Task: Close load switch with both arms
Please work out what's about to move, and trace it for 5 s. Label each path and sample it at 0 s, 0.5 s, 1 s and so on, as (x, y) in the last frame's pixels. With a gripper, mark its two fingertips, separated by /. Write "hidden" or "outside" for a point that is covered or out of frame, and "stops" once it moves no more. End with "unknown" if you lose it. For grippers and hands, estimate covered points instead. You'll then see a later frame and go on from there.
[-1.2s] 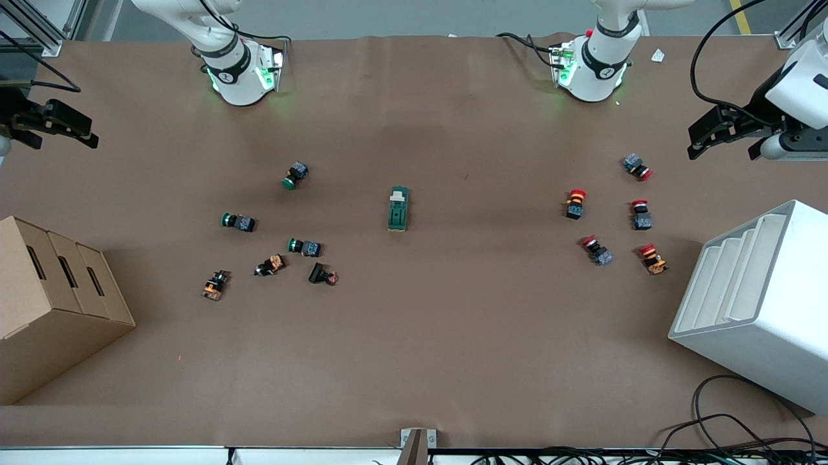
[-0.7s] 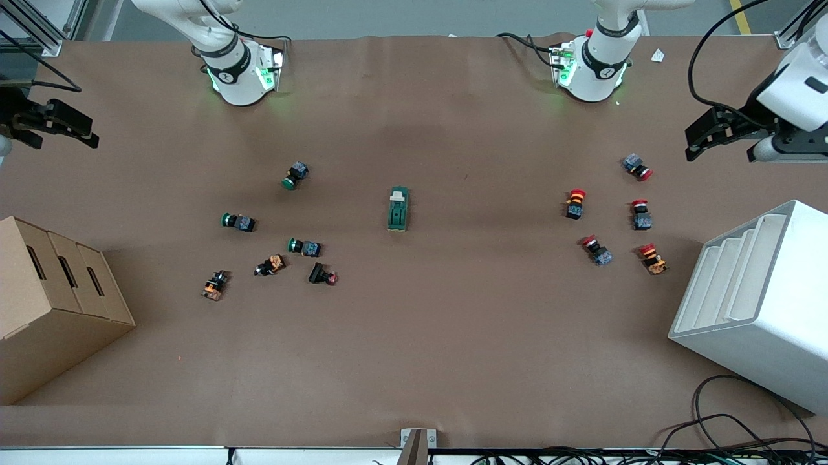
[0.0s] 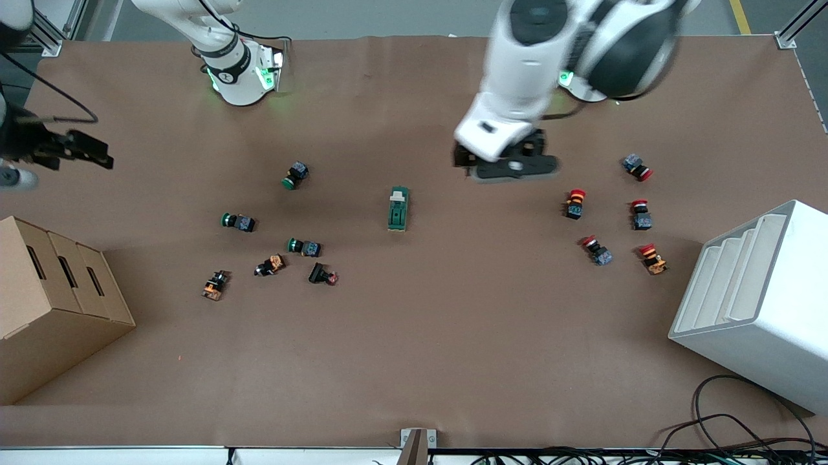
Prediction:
robot's left gripper: (467, 172)/(513, 168) (398, 178)/(436, 170) (380, 180)/(414, 173) (384, 182)/(415, 177) (389, 176)/(420, 174) (383, 177)/(414, 176) (384, 185)/(415, 185) (384, 186)/(415, 186) (382, 187)/(413, 187) (383, 190)/(414, 190) (384, 194)/(415, 194)
robot's right gripper: (63, 168)/(113, 167) (121, 204)/(163, 208) (239, 221)/(274, 237) (335, 222)/(363, 242) (377, 197)/(403, 217) (396, 181)/(421, 201) (398, 194)/(420, 214) (401, 204)/(424, 224) (400, 212)/(422, 234) stops

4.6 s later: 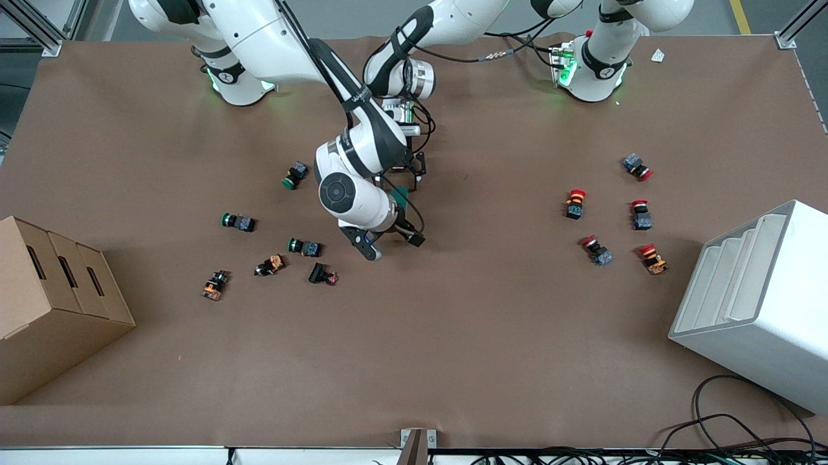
robot's left gripper: (383, 191)/(414, 191) (383, 194)/(415, 194) (381, 194)/(412, 193) (381, 193)/(413, 191) (372, 193)/(404, 187) (366, 201)/(401, 191) (402, 216)/(445, 206) (505, 238)/(555, 228) (627, 227)/(684, 222) (663, 176)/(718, 177) (683, 142)/(738, 143)
robot's right gripper: (398, 214)/(420, 237) (398, 218)/(421, 240) (397, 226)/(420, 248) (345, 242)/(373, 262) (204, 257)/(244, 263) (96, 224)/(142, 226) (44, 203)/(95, 203) (49, 199)/(99, 198) (49, 193)/(98, 191) (42, 157)/(92, 157) (44, 140)/(94, 140)

